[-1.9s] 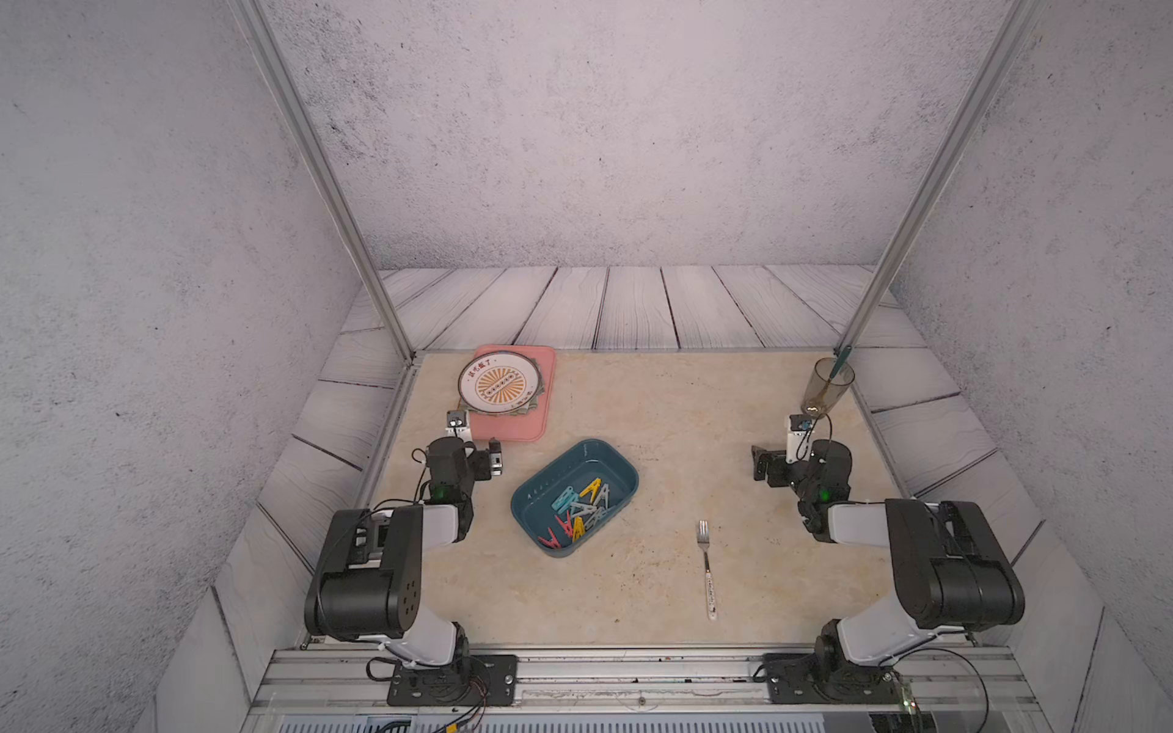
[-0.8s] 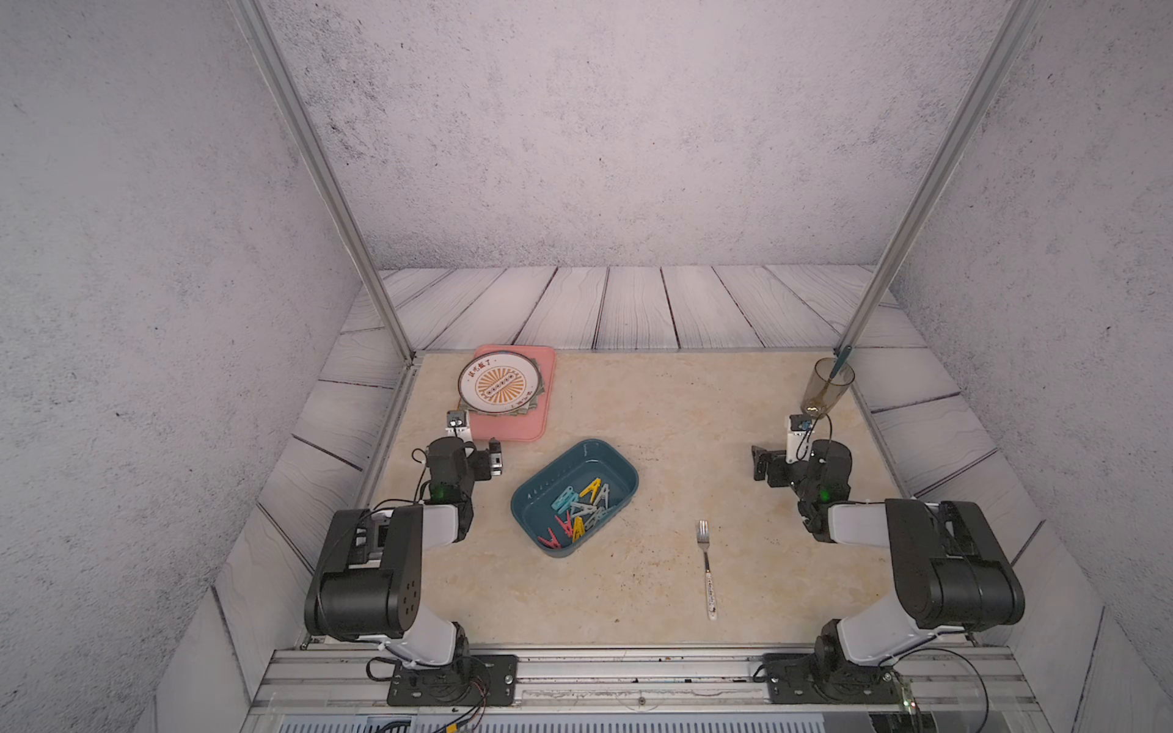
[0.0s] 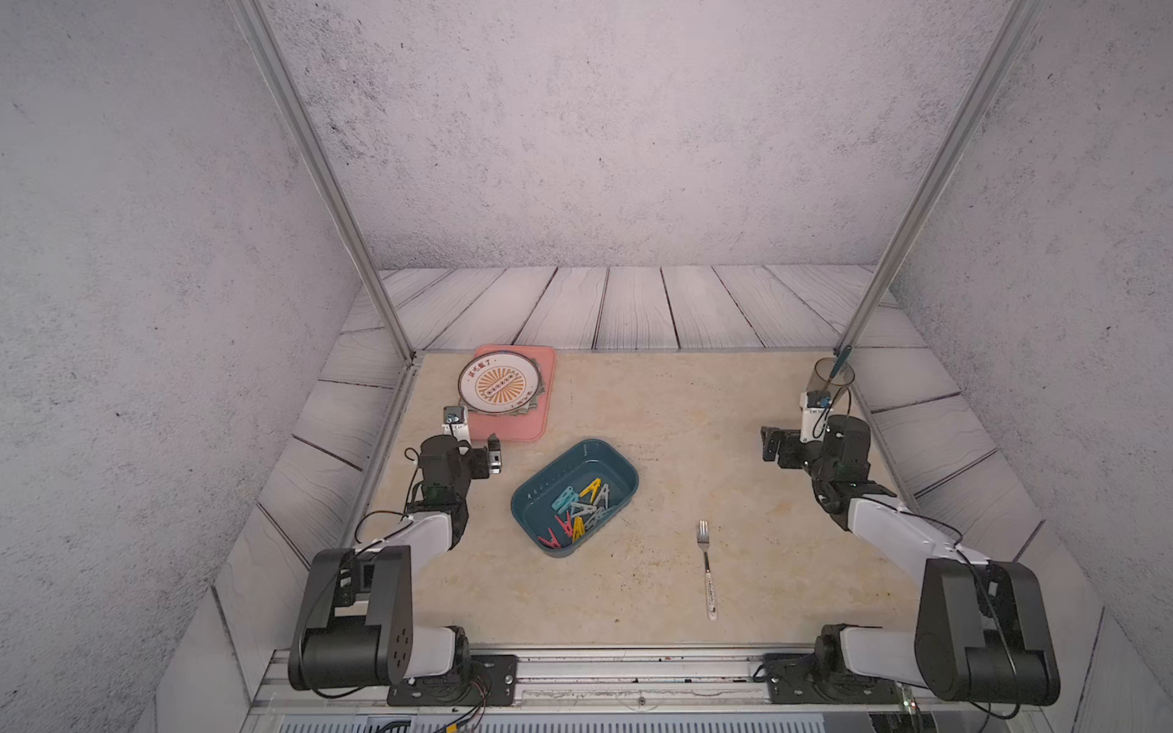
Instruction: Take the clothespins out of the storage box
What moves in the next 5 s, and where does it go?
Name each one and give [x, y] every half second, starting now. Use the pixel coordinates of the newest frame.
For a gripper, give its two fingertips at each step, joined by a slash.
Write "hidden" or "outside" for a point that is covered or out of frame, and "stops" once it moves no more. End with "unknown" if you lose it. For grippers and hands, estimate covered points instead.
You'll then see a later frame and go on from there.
teal storage box: [575, 497] [575, 497] [575, 497] [574, 495] [571, 496] [569, 500] [575, 511] [594, 526] stops
gray clothespin: [581, 509] [581, 509] [581, 509] [581, 508] [580, 508] [578, 510] [583, 520] [600, 530] stops
gray clothespin: [594, 515] [594, 515] [594, 515] [594, 515] [592, 516] [590, 520] [590, 522] [623, 528] stops
teal clothespin: [563, 498] [563, 498] [563, 498] [563, 497] [562, 497] [559, 500] [559, 515] [570, 538] stops
teal clothespin: [568, 511] [568, 511] [568, 511] [568, 510] [567, 509] [565, 511] [572, 521] [590, 536] stops
yellow clothespin: [577, 526] [577, 526] [577, 526] [577, 526] [577, 526] [580, 530] [593, 538] [617, 546] stops
red clothespin: [566, 526] [566, 526] [566, 526] [566, 526] [565, 526] [565, 529] [577, 539] [602, 554] stops
red clothespin: [552, 541] [552, 541] [552, 541] [552, 541] [552, 541] [555, 545] [573, 559] [607, 574] [617, 574] stops
robot's left gripper: [445, 438]/[492, 436] [448, 428]/[494, 431] [465, 440]/[509, 446] [468, 447]/[512, 452] [468, 449]/[512, 453] [469, 449]/[513, 453] [470, 449]/[513, 454] stops
robot's right gripper: [764, 430]/[807, 432] [723, 438]/[767, 443] [639, 467]/[687, 472] [603, 488]/[629, 493] [603, 493]/[628, 499] [603, 499]/[626, 504] [614, 501]/[624, 502] [633, 504]/[637, 504] [633, 504]/[645, 502] [609, 491]/[623, 484] [592, 513]/[606, 508]

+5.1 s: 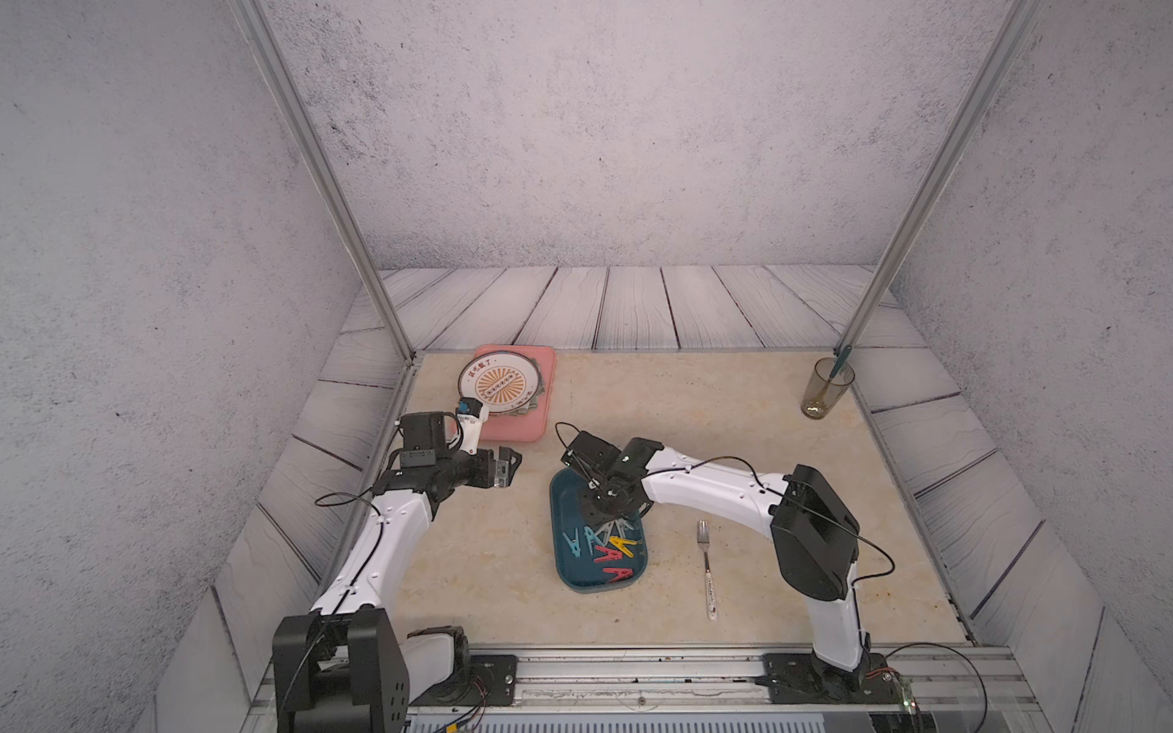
robot's left gripper: [478, 452]/[519, 458] [478, 453]/[519, 458] [478, 453]/[519, 458] [478, 453]/[519, 458] [478, 454]/[520, 459] [485, 457]/[524, 463] [514, 468]/[543, 481] [536, 481]/[557, 501] stops
robot's right gripper: [590, 514]/[605, 509] [585, 519]/[597, 517] [587, 520]/[592, 519] [593, 510]/[594, 510] [644, 486]/[645, 486] [652, 500]/[655, 500] [653, 501]/[664, 501] [625, 491]/[638, 487] [604, 506]/[616, 501] [599, 513]/[609, 509] [600, 515]/[605, 513]

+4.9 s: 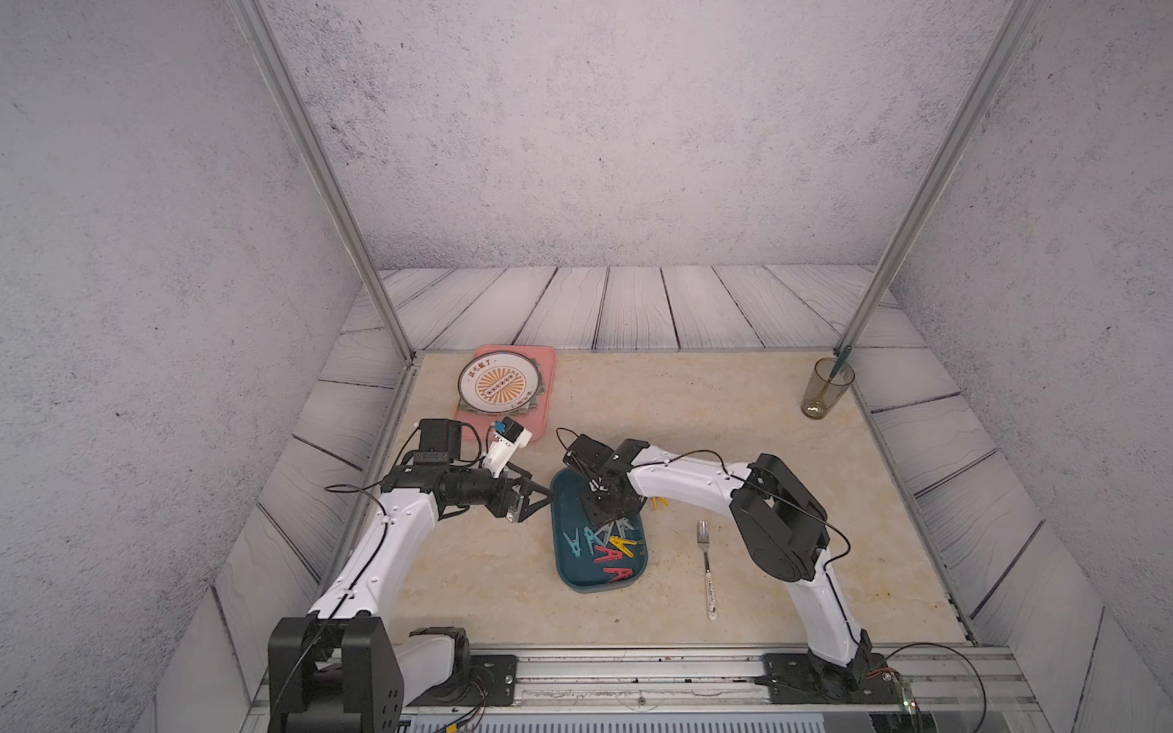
robot's right gripper: [600, 516]/[607, 513] [600, 513]/[601, 512] [637, 474]/[638, 474] [666, 494]/[666, 494] [664, 500]/[673, 500] [645, 486]/[658, 484] [603, 510]/[619, 509] [592, 521]/[608, 523] [587, 522]/[601, 527] stops

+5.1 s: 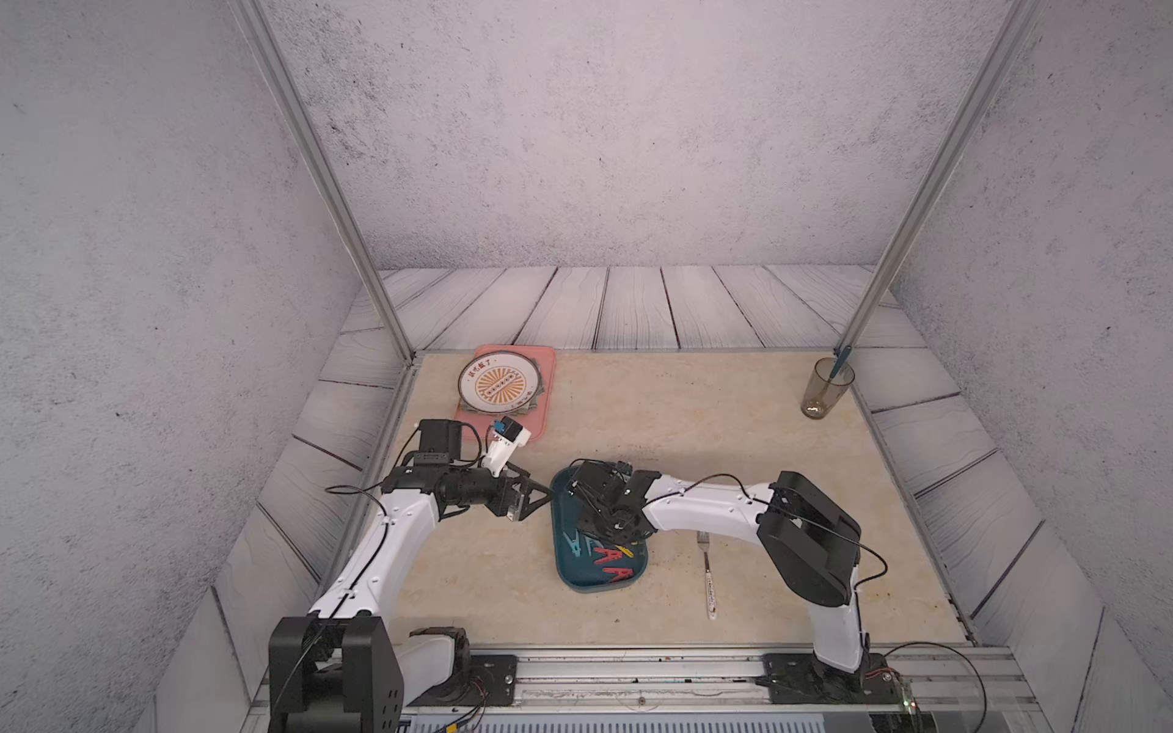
robot's right gripper: [593, 528]/[596, 529] [601, 514]/[601, 514] [596, 505]/[606, 504] [585, 524]/[603, 526] [587, 533]/[603, 535] [597, 530]/[598, 530] [628, 488]/[629, 488] [683, 485]/[684, 485] [684, 500]/[687, 500] [680, 500]/[692, 500] [630, 493]/[644, 490]

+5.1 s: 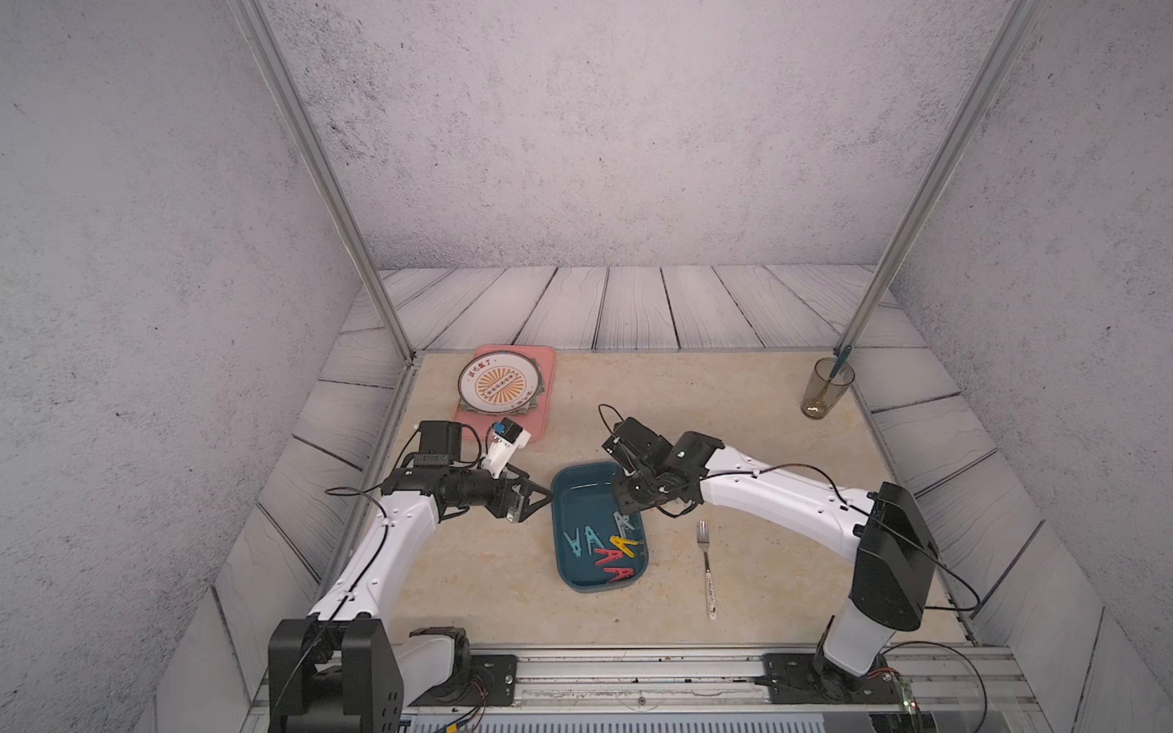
robot's left gripper: [527, 477]/[553, 496] [527, 477]/[553, 496] [527, 477]/[553, 496] [521, 476]/[548, 494] [520, 476]/[548, 494] [526, 477]/[552, 496] [539, 486]/[563, 508] [554, 504]/[572, 534] [549, 492]/[572, 519] stops
robot's right gripper: [621, 497]/[635, 493] [607, 524]/[620, 518] [611, 527]/[621, 523] [615, 533]/[624, 530] [619, 531]/[621, 530] [616, 501]/[617, 501] [694, 492]/[695, 492] [705, 500]/[710, 500] [680, 484]/[690, 484] [617, 504]/[629, 501] [600, 516]/[614, 517]

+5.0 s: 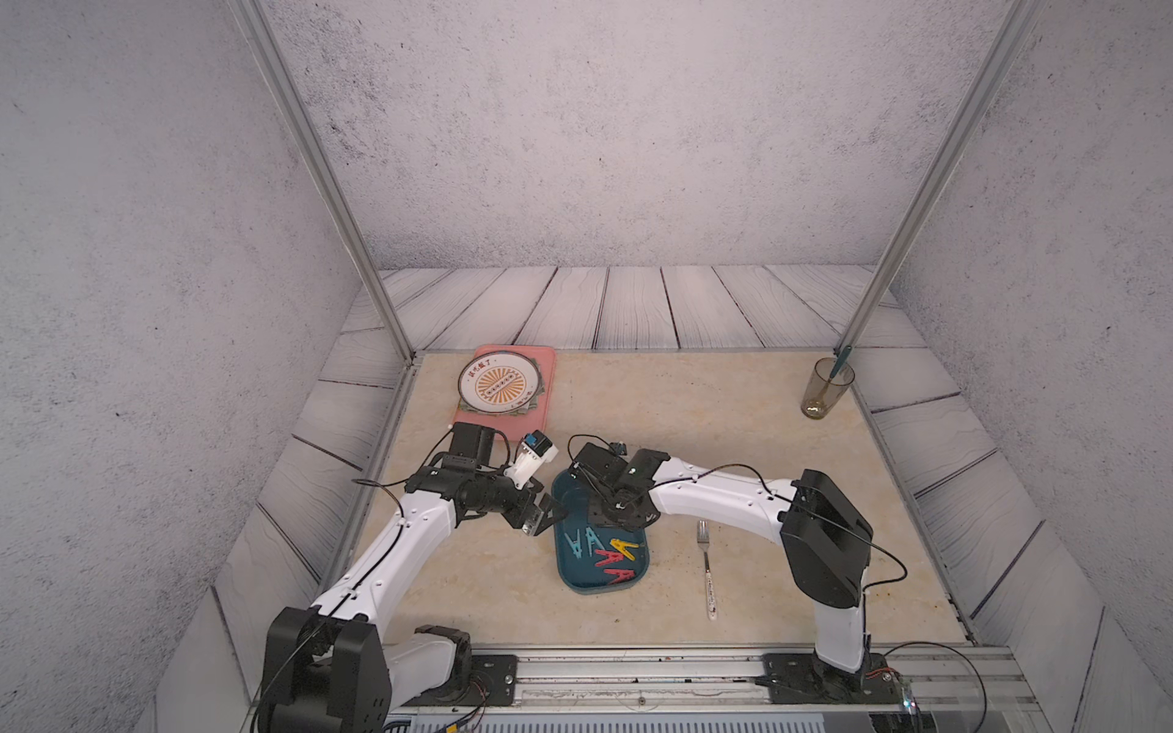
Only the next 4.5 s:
robot's right gripper: [600, 516]/[614, 517] [598, 524]/[611, 526] [604, 521]/[610, 522] [613, 513]/[614, 513] [651, 473]/[652, 473] [717, 488]/[717, 488] [723, 495]/[724, 495] [719, 493]/[726, 494] [668, 495]/[677, 494] [605, 524]/[614, 520]

